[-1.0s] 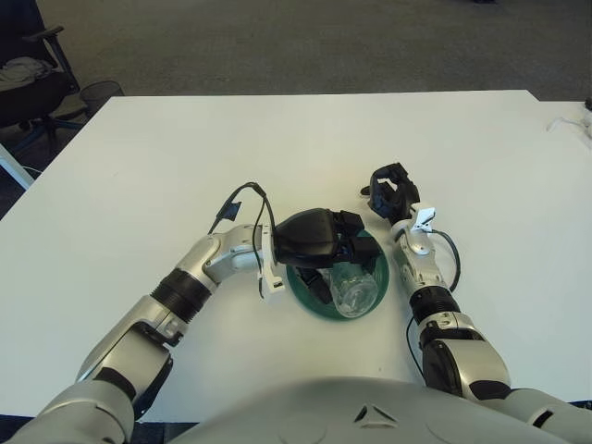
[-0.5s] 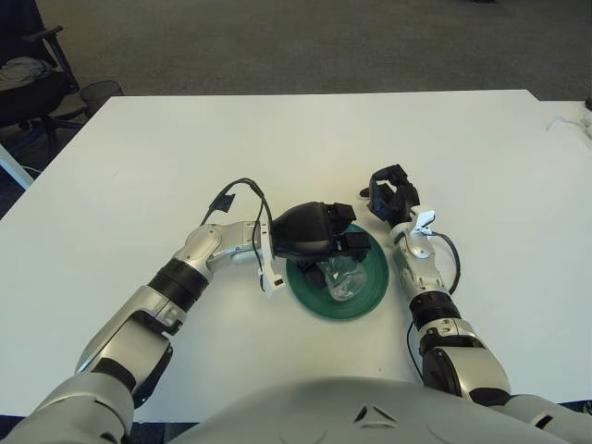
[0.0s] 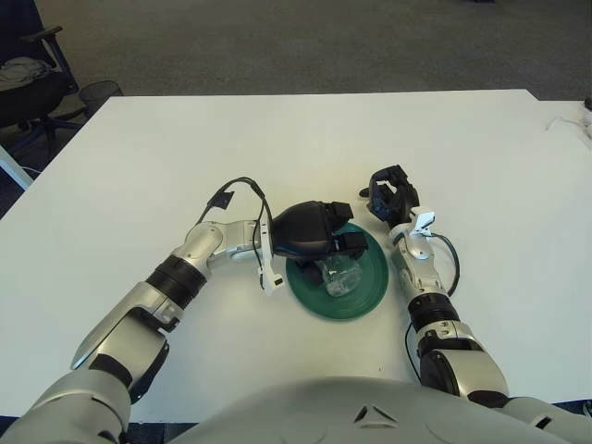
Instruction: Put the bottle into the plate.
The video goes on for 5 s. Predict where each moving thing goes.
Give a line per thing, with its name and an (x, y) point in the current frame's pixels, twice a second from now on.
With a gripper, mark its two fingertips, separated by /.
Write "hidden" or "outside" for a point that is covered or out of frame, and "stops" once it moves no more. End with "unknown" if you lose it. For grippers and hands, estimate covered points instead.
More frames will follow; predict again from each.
clear plastic bottle with blue cap: (337, 257) (338, 257) (335, 257) (330, 256) (336, 266) (345, 270) stops
left gripper: (319, 284)/(357, 258) (317, 279)/(370, 245) (313, 274)/(377, 233) (308, 271)/(377, 225) (309, 253)/(374, 195) (310, 216)/(352, 135) (298, 184)/(323, 110) (284, 155)/(294, 94) (272, 136)/(270, 89) (266, 154)/(262, 125) (264, 175)/(261, 156)

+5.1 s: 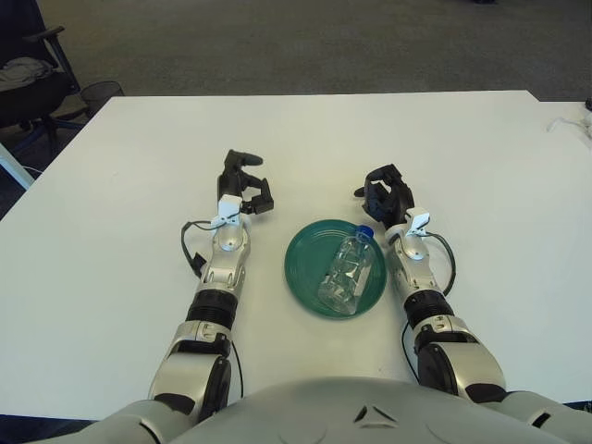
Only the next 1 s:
left gripper: (265, 179)/(263, 161) (265, 193)/(265, 177) (265, 196)/(266, 179)

